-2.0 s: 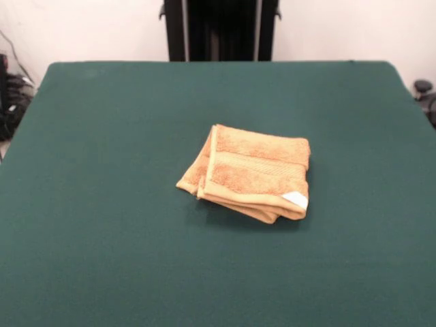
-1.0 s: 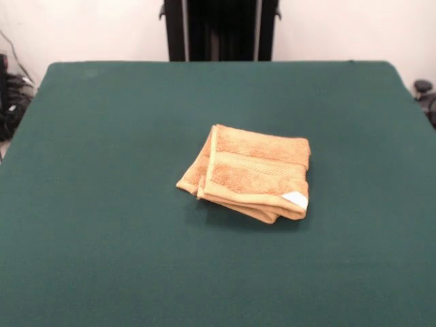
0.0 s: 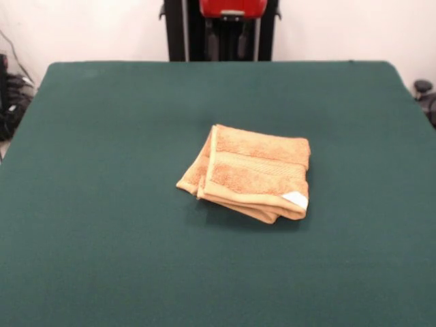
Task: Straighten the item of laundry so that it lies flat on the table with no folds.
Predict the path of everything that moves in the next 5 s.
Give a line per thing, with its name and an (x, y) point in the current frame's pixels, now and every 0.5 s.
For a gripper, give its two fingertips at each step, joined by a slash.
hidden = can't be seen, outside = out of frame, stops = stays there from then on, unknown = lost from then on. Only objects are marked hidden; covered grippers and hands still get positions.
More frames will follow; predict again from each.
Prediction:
gripper: (242, 56)/(218, 55) (242, 68)/(219, 67) (239, 78)/(217, 77) (233, 91)/(210, 91) (226, 108)/(202, 107) (224, 115)/(199, 115) (229, 124)/(204, 124) (236, 129)/(213, 129) (234, 137)/(209, 137) (232, 144)/(206, 144) (228, 151)/(202, 150)

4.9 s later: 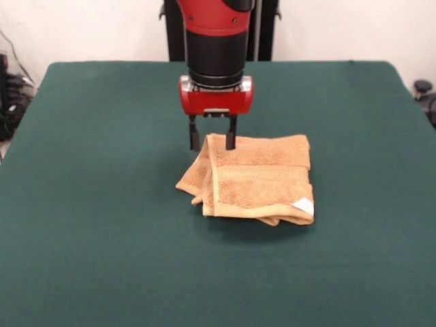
gripper: (228, 150)/(202, 150) (229, 150)/(203, 149) (256, 129)/(228, 129) (272, 119)/(243, 120) (264, 126)/(233, 126) (261, 131)/(229, 130) (258, 144)/(226, 143) (230, 158)/(199, 157) (204, 170)/(176, 168) (208, 172)/(181, 171) (208, 172)/(181, 171)

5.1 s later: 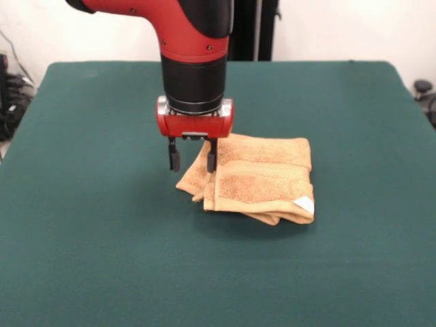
gripper: (209, 172)/(182, 171) (209, 172)/(182, 171) (209, 171)/(182, 170) (209, 162)/(179, 161) (206, 157)/(175, 155) (211, 158)/(181, 156) (241, 158)/(211, 157) (255, 158)/(225, 158) (249, 159)/(219, 159) (249, 159)/(219, 159) (249, 164)/(220, 164)

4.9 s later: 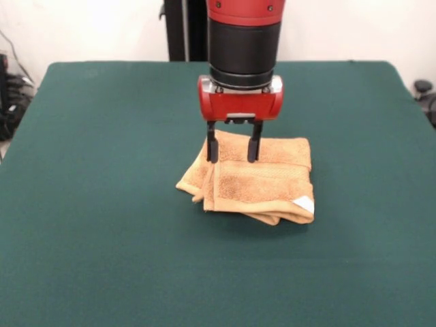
gripper: (249, 162)/(219, 161) (246, 168)/(218, 168) (238, 177)/(210, 177) (238, 187)/(210, 186) (238, 188)/(210, 187) (224, 191)/(222, 191) (223, 194)/(223, 194) (226, 193)/(226, 193) (230, 180)/(230, 180) (237, 156)/(237, 156) (230, 144)/(230, 144)

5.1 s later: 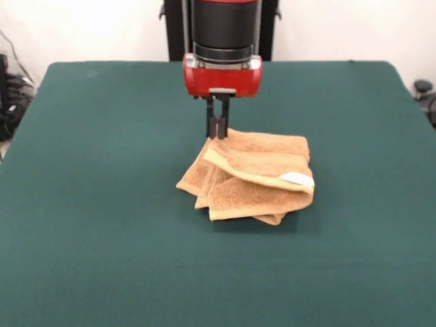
orange towel: (249, 176) (245, 168) (244, 163) (245, 159) (246, 159) (245, 167) stops
gripper: (221, 139)/(221, 139) (213, 112)/(213, 112) (218, 98)/(218, 98) (230, 81)/(230, 81) (240, 60)/(240, 60) (242, 45)/(242, 45) (241, 44)/(241, 44) (269, 44)/(269, 44) (281, 41)/(281, 41) (270, 41)/(270, 41) (282, 43)/(255, 42)

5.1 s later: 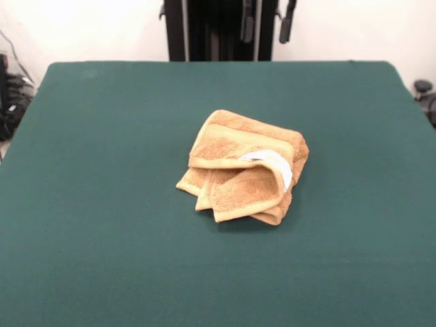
gripper: (282, 43)/(254, 42) (279, 42)/(251, 41) (274, 44)/(246, 42) (258, 70)/(227, 68) (252, 87)/(222, 84) (258, 93)/(228, 91) (300, 92)/(269, 91) (325, 101)/(293, 101) (312, 123)/(280, 122) (298, 135)/(268, 133) (292, 139)/(263, 137)

